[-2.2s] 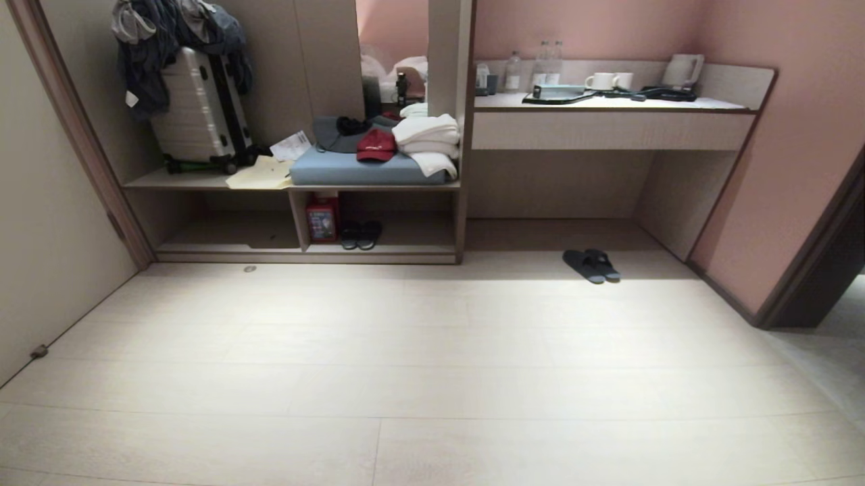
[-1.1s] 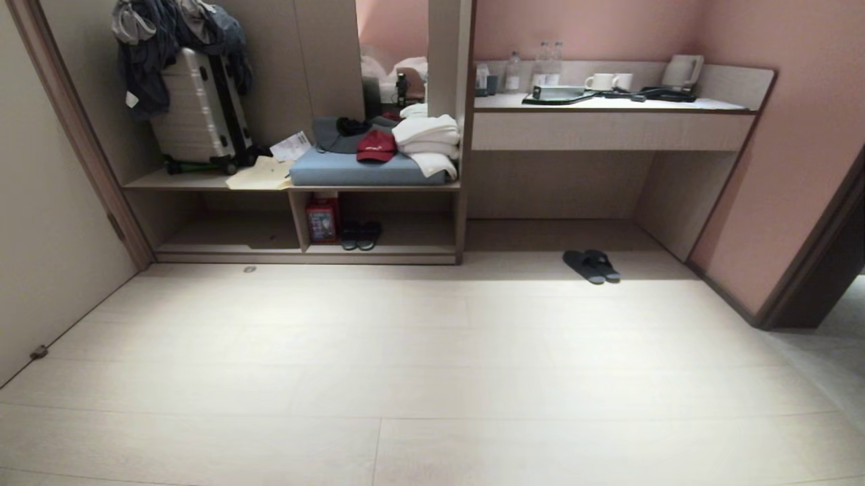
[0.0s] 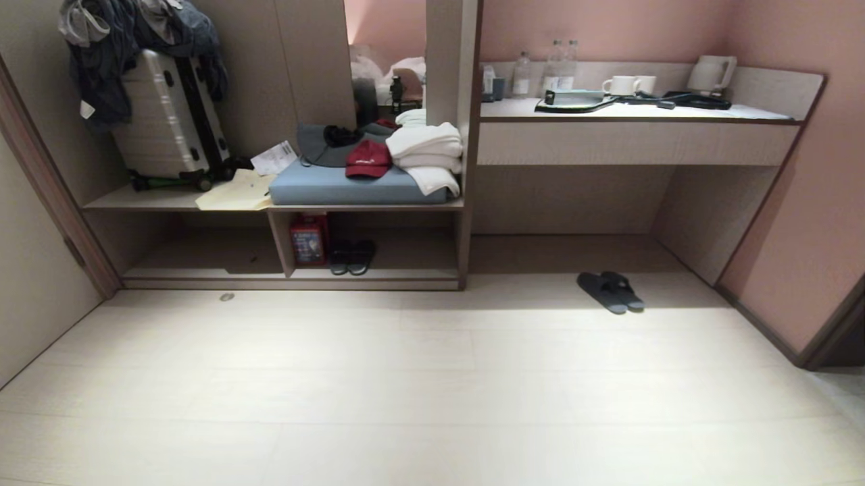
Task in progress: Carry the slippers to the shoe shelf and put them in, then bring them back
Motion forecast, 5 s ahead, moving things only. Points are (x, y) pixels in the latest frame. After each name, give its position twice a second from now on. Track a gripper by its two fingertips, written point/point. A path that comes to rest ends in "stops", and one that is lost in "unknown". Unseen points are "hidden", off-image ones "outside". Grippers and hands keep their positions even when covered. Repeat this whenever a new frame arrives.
pair of dark grey slippers: (611, 292) (622, 306) (634, 323) (648, 340) (664, 360) (681, 383) (701, 411) (712, 426) (702, 428) (677, 430) (648, 434)

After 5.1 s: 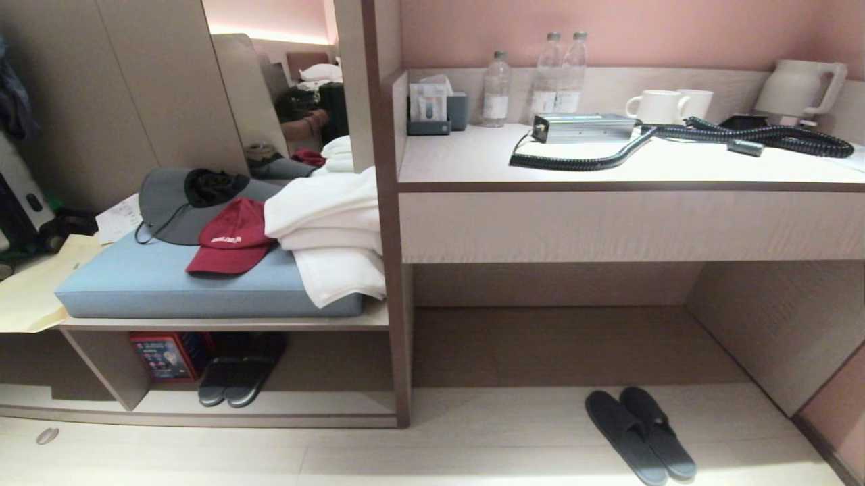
pair of dark grey slippers: (641, 435) (609, 436) (577, 437) (547, 438) (525, 437) (524, 426) (525, 406) (527, 383) (529, 355) (531, 328) (535, 306)

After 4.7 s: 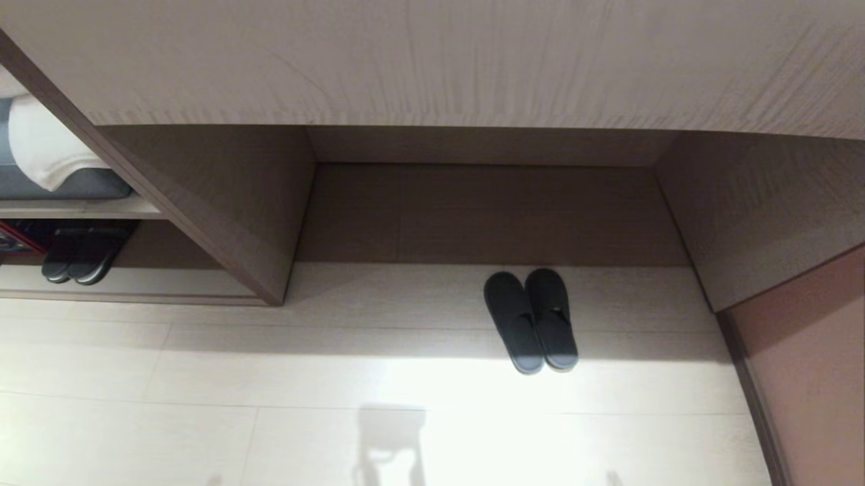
pair of dark grey slippers: (531, 319) (537, 300) (544, 279) (552, 259) (568, 236) (583, 214) (600, 192) (621, 171) (629, 164) stops
robot's right gripper: outside outside outside outside outside outside outside outside outside (827, 376)/(829, 376) (663, 248)/(698, 240)

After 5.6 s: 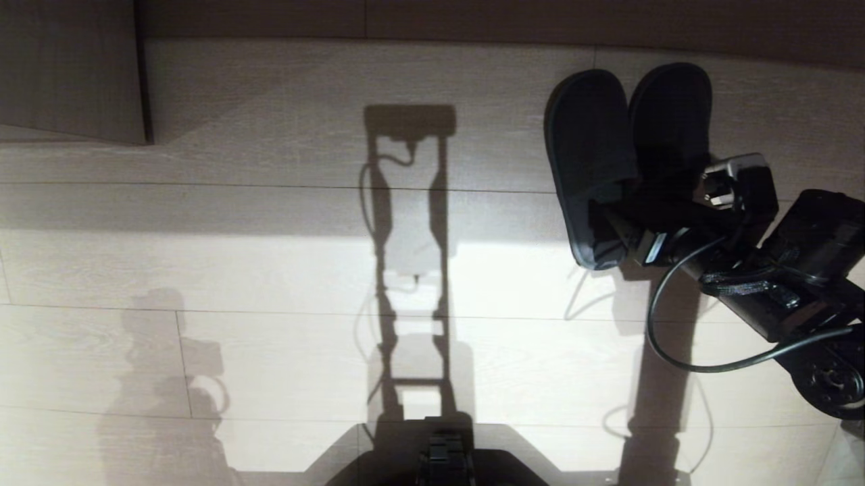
pair of dark grey slippers: (630, 162) (630, 162) (630, 162) (637, 159) (680, 140) hidden hidden hidden hidden (849, 467) (849, 467)
robot's right gripper: (612, 203)/(668, 193) (602, 172)/(665, 164) (607, 149)/(646, 145) (619, 147)/(622, 146) (661, 114)/(664, 114) (712, 135)/(715, 134) outside outside outside outside outside

